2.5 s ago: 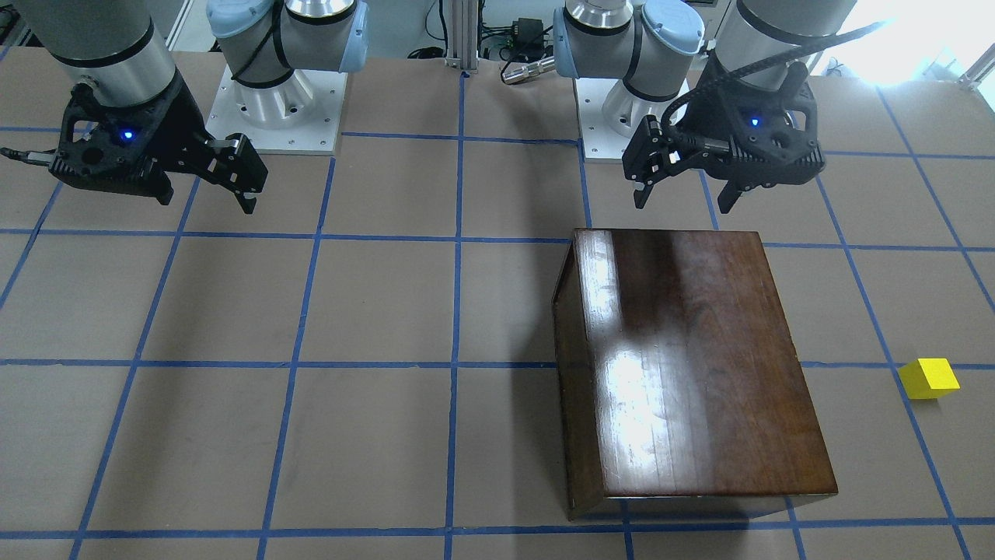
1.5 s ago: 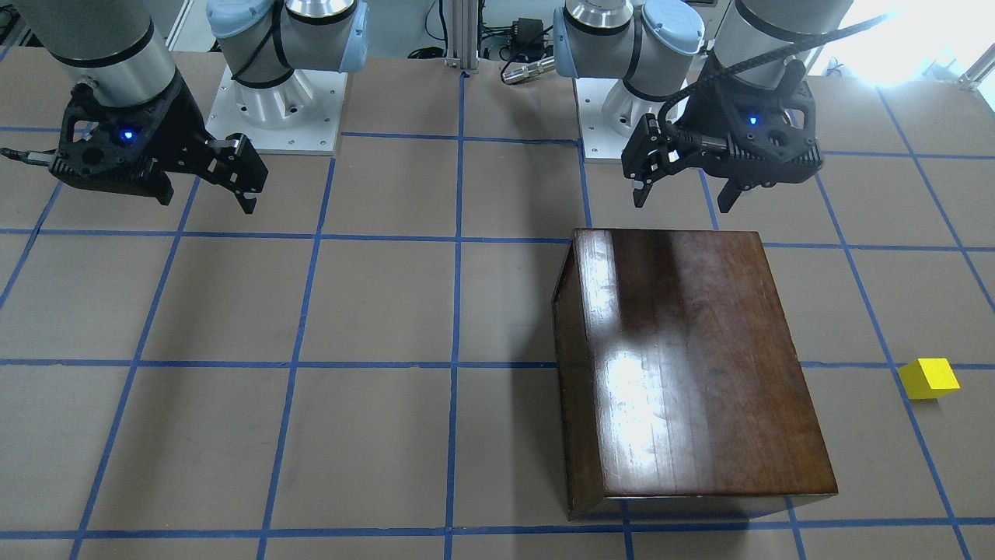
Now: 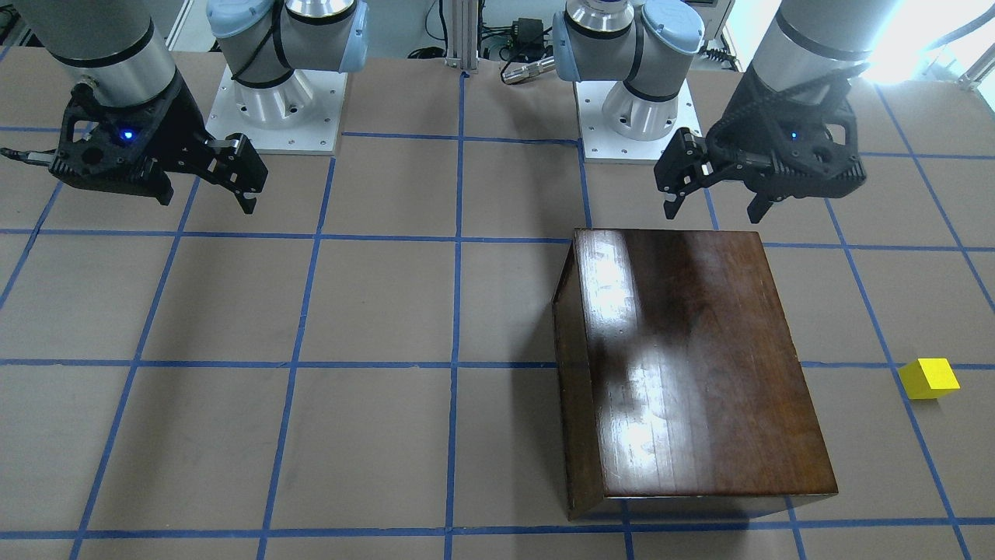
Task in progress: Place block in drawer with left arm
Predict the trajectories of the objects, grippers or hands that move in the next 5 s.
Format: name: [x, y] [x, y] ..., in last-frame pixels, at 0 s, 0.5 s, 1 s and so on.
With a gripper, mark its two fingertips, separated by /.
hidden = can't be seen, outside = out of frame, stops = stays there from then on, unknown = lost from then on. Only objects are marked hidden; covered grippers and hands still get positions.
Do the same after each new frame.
robot's left gripper: [759, 224]/[683, 220] [830, 243]/[757, 240] [882, 271]/[816, 268] [881, 294]/[822, 291] [854, 320]/[804, 317] [834, 336]/[789, 328] [827, 347]/[784, 337] [816, 356]/[776, 345] [818, 363]/[778, 352] stops

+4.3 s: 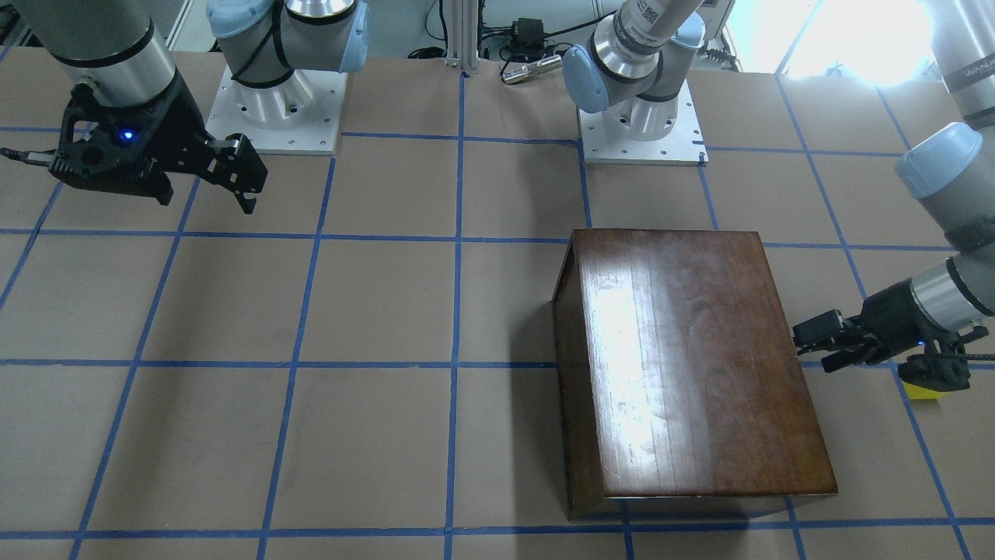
wooden drawer with metal handle: hidden hidden [785, 367] [794, 367] [804, 367] [816, 367] [819, 367] [830, 368] [841, 369] stops
robot's left gripper: [820, 366]/[779, 356] [818, 363]/[777, 356] [826, 359]/[783, 354] [838, 354]/[793, 350] [851, 348]/[805, 345] [870, 345]/[823, 342] [874, 345]/[827, 341] [887, 342]/[840, 339] [903, 338]/[856, 336] [917, 331]/[868, 329] [951, 320]/[897, 320]

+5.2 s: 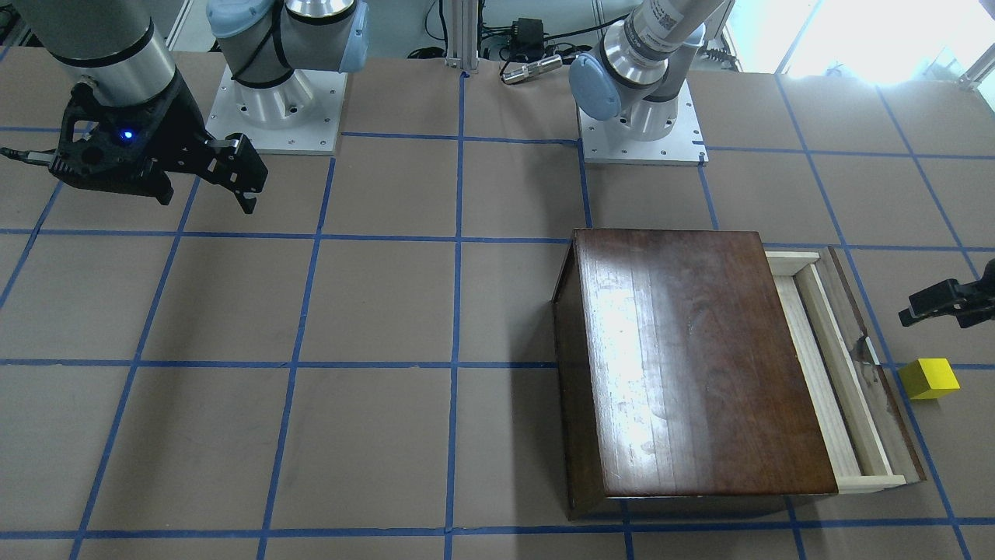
yellow block: [928, 378] [928, 378] [928, 378] [928, 378] [928, 378] [928, 378] [928, 378] [929, 378] [934, 376] [943, 361] [954, 331]
robot's left gripper: [957, 322]/[904, 320] [977, 333]/[925, 329] [972, 360]/[921, 355] [958, 370]/[909, 366] [952, 374]/[903, 369] [950, 375]/[902, 371] [943, 377]/[904, 373] [935, 377]/[907, 374] [935, 377]/[907, 374] [957, 363]/[927, 360] [982, 319]/[949, 315]

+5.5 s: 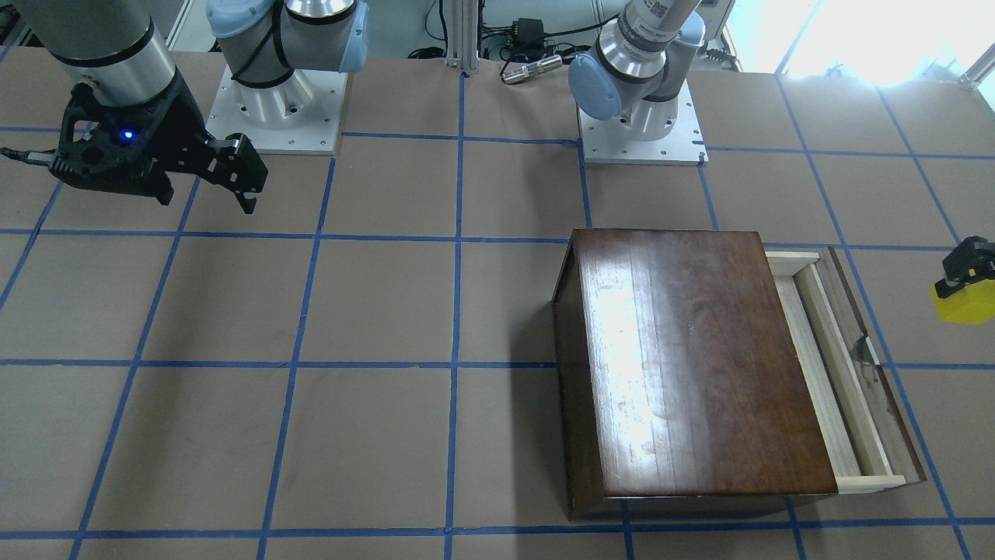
yellow block: [965, 300] [939, 307] [912, 314] [881, 324] [849, 334] [819, 344] [813, 345] stops
robot's left gripper: [977, 298]/[941, 293] [950, 303]/[912, 298] [912, 313]/[874, 309] [867, 317]/[830, 316] [841, 326]/[807, 326] [819, 338]/[787, 338] [817, 339]/[784, 339] [836, 336]/[780, 336] [842, 332]/[786, 333] [856, 306]/[799, 307] [879, 243]/[816, 242]

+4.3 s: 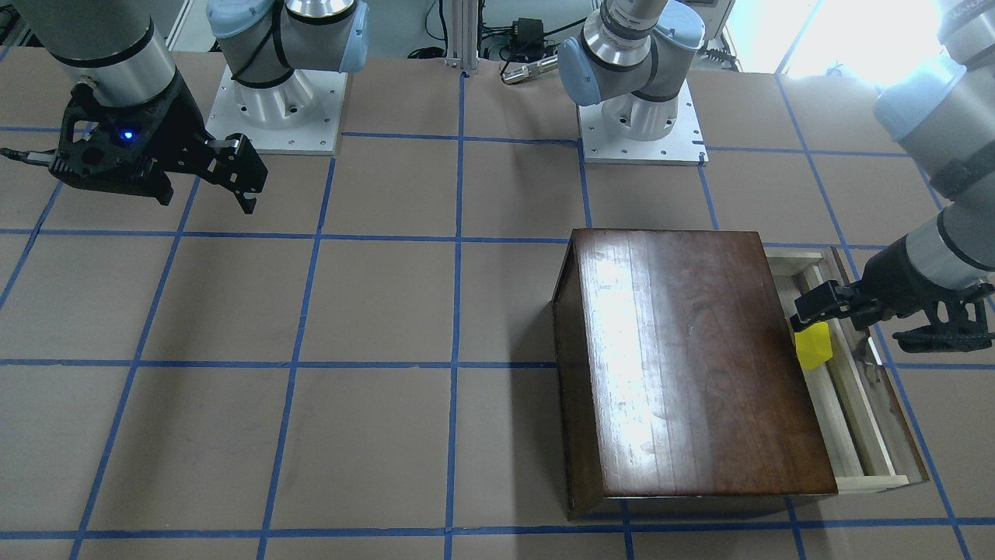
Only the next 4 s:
robot's left gripper: [850, 324]/[794, 325] [871, 273]/[811, 274] [863, 222]/[796, 220] [767, 224]/[696, 226] [735, 237]/[657, 238] [741, 227]/[662, 229] stops

